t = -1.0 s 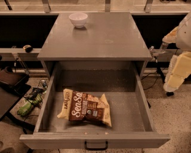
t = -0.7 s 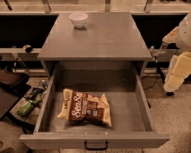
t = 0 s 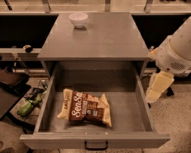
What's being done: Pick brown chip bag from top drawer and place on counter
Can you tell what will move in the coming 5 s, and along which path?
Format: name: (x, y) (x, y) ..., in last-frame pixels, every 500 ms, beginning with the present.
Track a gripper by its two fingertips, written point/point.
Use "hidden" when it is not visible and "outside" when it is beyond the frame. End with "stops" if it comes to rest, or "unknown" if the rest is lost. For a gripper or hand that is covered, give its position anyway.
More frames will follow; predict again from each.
brown chip bag: (86, 108) (86, 108) (86, 108) (86, 108) (86, 108) (80, 110) (76, 111) (71, 104) (76, 91) (88, 69) (96, 45)
robot gripper: (150, 100)/(149, 55) (127, 110)/(131, 72) (107, 115)/(113, 83) (104, 118)/(110, 87) (96, 121)/(101, 94) (88, 118)/(92, 99) (84, 117)/(88, 102) (80, 110)/(84, 97) (89, 96)/(91, 84) (97, 73)/(99, 63) (103, 48)/(105, 39)

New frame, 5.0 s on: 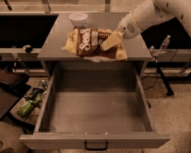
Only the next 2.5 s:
brown chip bag: (96, 45) (100, 32) (100, 35) (99, 38) stops
robot gripper: (103, 48)/(105, 39) (106, 35)/(107, 28) (105, 37)/(107, 30) (103, 39)/(106, 31) (102, 40)/(106, 29) (102, 40)/(106, 28)

